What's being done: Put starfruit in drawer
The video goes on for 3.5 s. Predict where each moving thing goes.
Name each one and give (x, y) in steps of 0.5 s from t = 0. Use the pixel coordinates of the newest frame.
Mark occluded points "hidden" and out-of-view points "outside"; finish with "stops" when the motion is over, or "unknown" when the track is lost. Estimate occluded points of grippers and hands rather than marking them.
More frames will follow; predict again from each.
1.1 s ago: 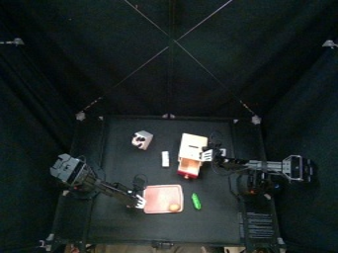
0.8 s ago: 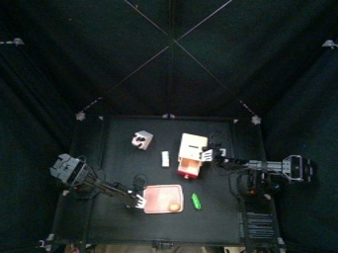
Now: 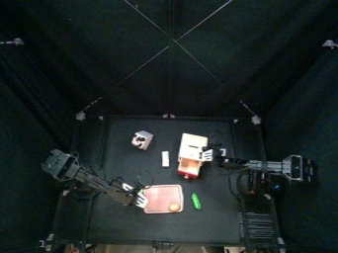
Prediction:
green starfruit: (140, 191) (157, 184) hidden (186, 164) (188, 165) (189, 166) (191, 167) (192, 168)
robot's left gripper: (140, 195) (158, 182) (177, 170) (184, 165) (187, 166) stops

